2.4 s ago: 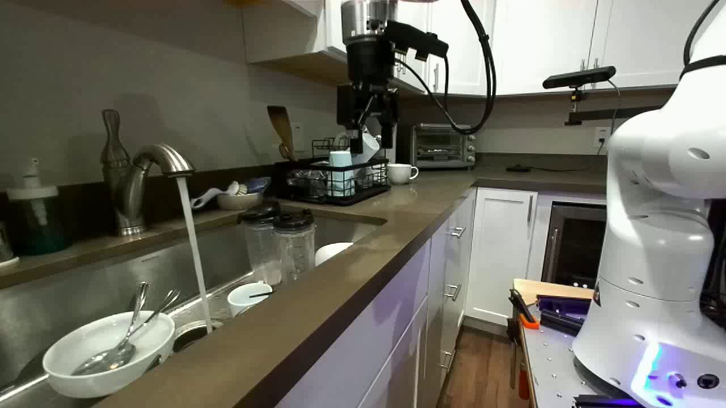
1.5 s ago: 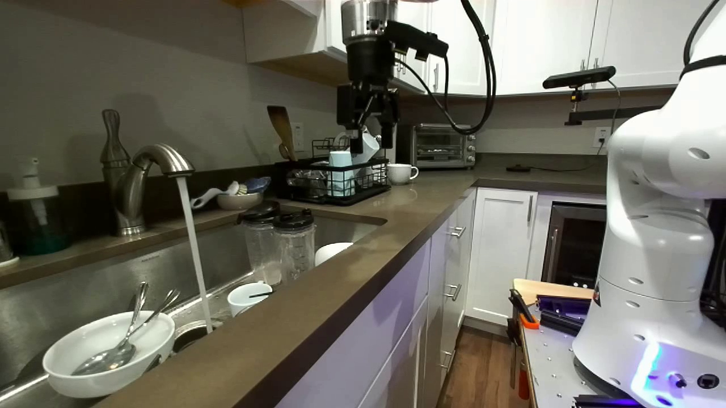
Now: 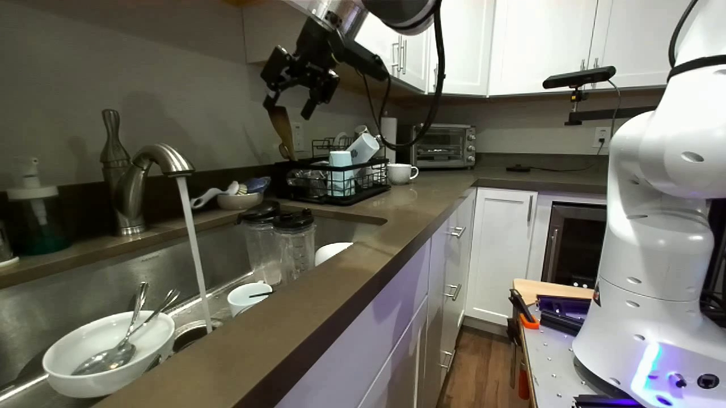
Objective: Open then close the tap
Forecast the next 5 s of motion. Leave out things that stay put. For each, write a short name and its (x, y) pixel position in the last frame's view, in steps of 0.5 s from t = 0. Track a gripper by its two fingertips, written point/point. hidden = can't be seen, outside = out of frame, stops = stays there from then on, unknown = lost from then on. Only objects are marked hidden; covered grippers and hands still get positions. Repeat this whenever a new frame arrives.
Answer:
gripper: (303, 118)/(268, 110) (284, 109)/(249, 98) (282, 105)/(247, 93) (271, 71)/(238, 53) (237, 55)/(201, 32) (209, 64)/(171, 43) (156, 88)/(110, 72) (102, 88)/(65, 78) (95, 84)/(87, 82) (104, 85)/(102, 85) (95, 88)/(93, 87)

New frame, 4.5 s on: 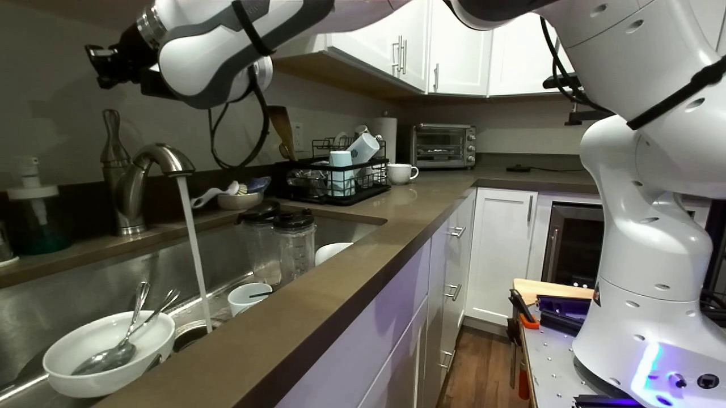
gripper: (104, 85)/(101, 84) (94, 89)/(93, 89) (99, 107)/(97, 107) (110, 106)/(109, 106) (97, 108)/(95, 108) (96, 113)/(94, 113) (107, 115)/(105, 115) (113, 116)/(111, 116) (115, 105)/(114, 105) (98, 105)/(97, 104) (101, 109)/(100, 109)

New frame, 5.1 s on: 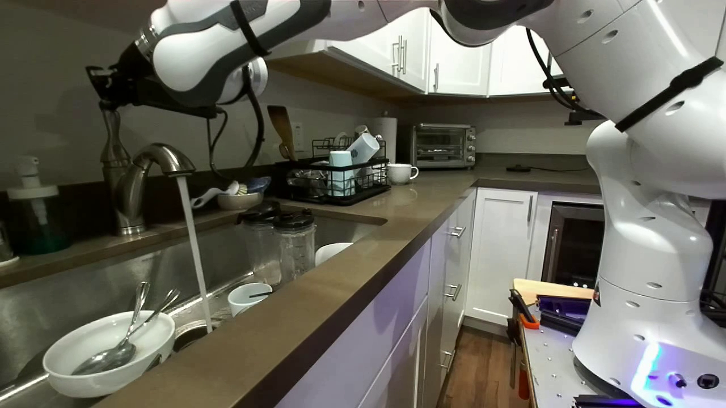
gripper: (106, 110)/(105, 109) (119, 111)/(117, 111) (109, 105)/(107, 104) (106, 105)/(105, 105) (107, 105)/(105, 105) (117, 107)/(115, 107) (122, 102)/(121, 102) (109, 99)/(107, 98) (96, 94)/(94, 94) (93, 101)/(92, 101) (103, 108)/(102, 108)

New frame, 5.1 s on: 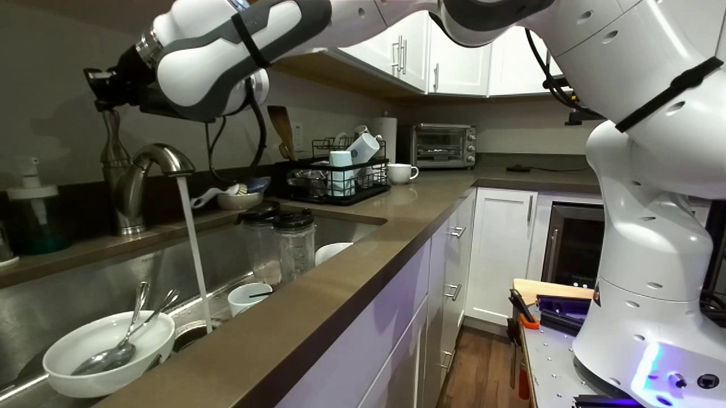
gripper: (101, 108)/(100, 108) (102, 109)/(101, 109) (106, 109)/(104, 109) (108, 111)/(107, 110) (110, 112)/(109, 111) (114, 113)/(113, 113) (123, 118)/(122, 118) (127, 119)/(125, 119) (157, 122)/(157, 122) (167, 112)/(166, 112) (187, 106)/(187, 106)

